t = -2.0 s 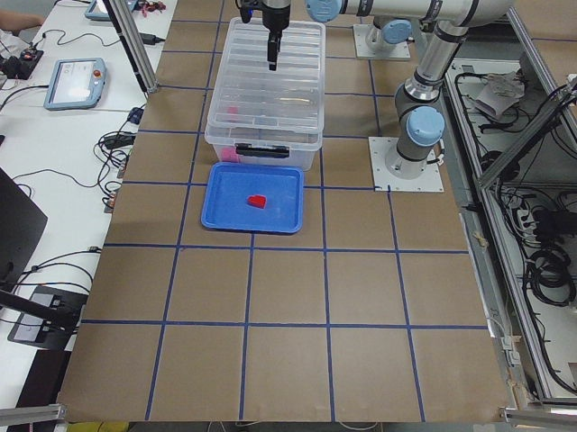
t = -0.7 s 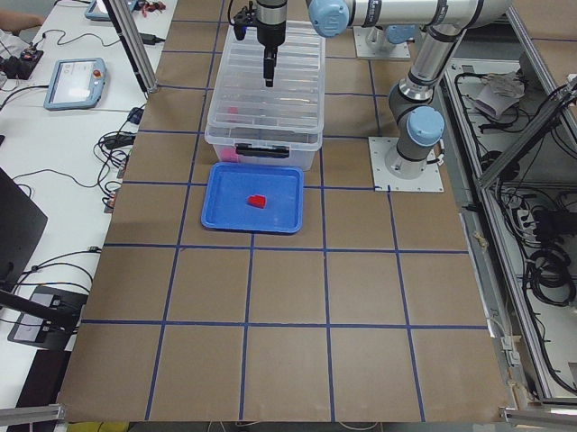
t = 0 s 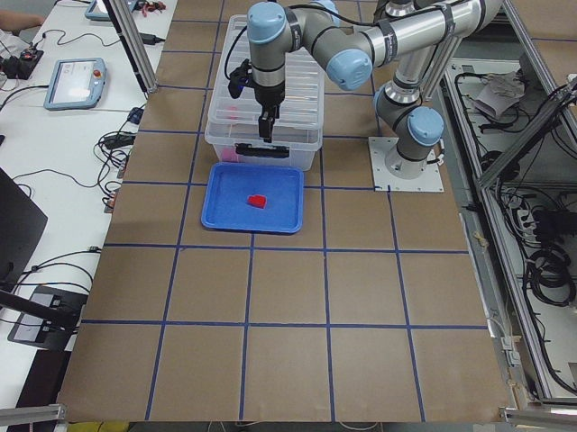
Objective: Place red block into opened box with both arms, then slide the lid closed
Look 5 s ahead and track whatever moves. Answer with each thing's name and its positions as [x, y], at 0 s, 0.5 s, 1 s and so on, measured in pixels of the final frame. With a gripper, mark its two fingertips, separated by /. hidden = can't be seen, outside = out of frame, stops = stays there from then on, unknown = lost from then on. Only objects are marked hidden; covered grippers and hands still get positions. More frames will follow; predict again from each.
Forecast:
red block: [257, 201] [257, 201] [257, 201] [257, 201] [257, 201] [257, 202] [255, 194] [249, 167] [243, 140] [249, 135] [257, 134]
clear ribbed plastic lid: [270, 72] [270, 67] [271, 63] [271, 58] [272, 53] [273, 47] stops
robot's left gripper: [268, 141]/[275, 119] [265, 177]/[274, 153] [257, 198]/[265, 175] [255, 207]/[262, 184] [256, 213]/[261, 189] [257, 215]/[261, 193] [259, 211]/[260, 201] [250, 204]/[251, 195] [242, 153]/[245, 144] [255, 114]/[256, 106] [264, 126]/[266, 119]
robot's right gripper: [274, 29]/[273, 14] [273, 24]/[273, 9] [272, 19]/[273, 4] [271, 14]/outside [271, 9]/outside [274, 2]/outside outside outside outside outside outside

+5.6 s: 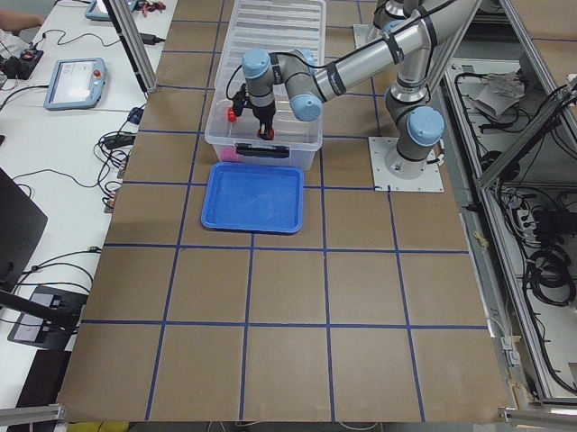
robot's left gripper: [269, 141]/[270, 134] [272, 147]/[273, 140] [272, 150]/[274, 143] [272, 152]/[273, 145] [271, 154]/[274, 138] [269, 145]/[272, 127] [269, 127]/[272, 108] [275, 103]/[278, 83] [284, 83]/[286, 65] [292, 75]/[294, 56] [292, 75]/[295, 57]

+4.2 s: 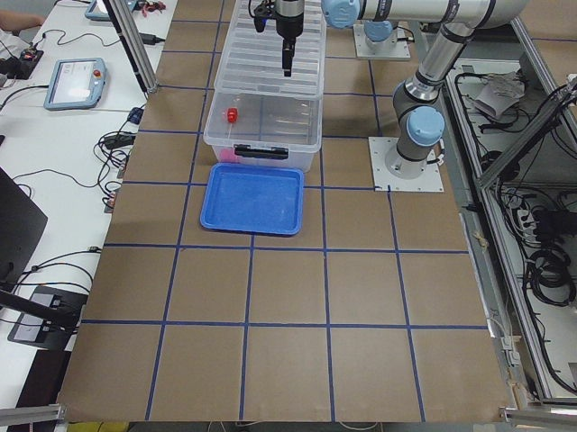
clear ribbed plastic lid: [273, 45] [273, 45] [273, 45] [273, 45] [273, 46] [272, 56] [271, 66] [269, 74] stops
robot's right gripper: outside outside [278, 0]/outside outside [278, 0]/outside [275, 7]/outside [273, 16]/[273, 5] [272, 23]/[272, 11] [271, 25]/[271, 13] [268, 13]/[267, 1] outside

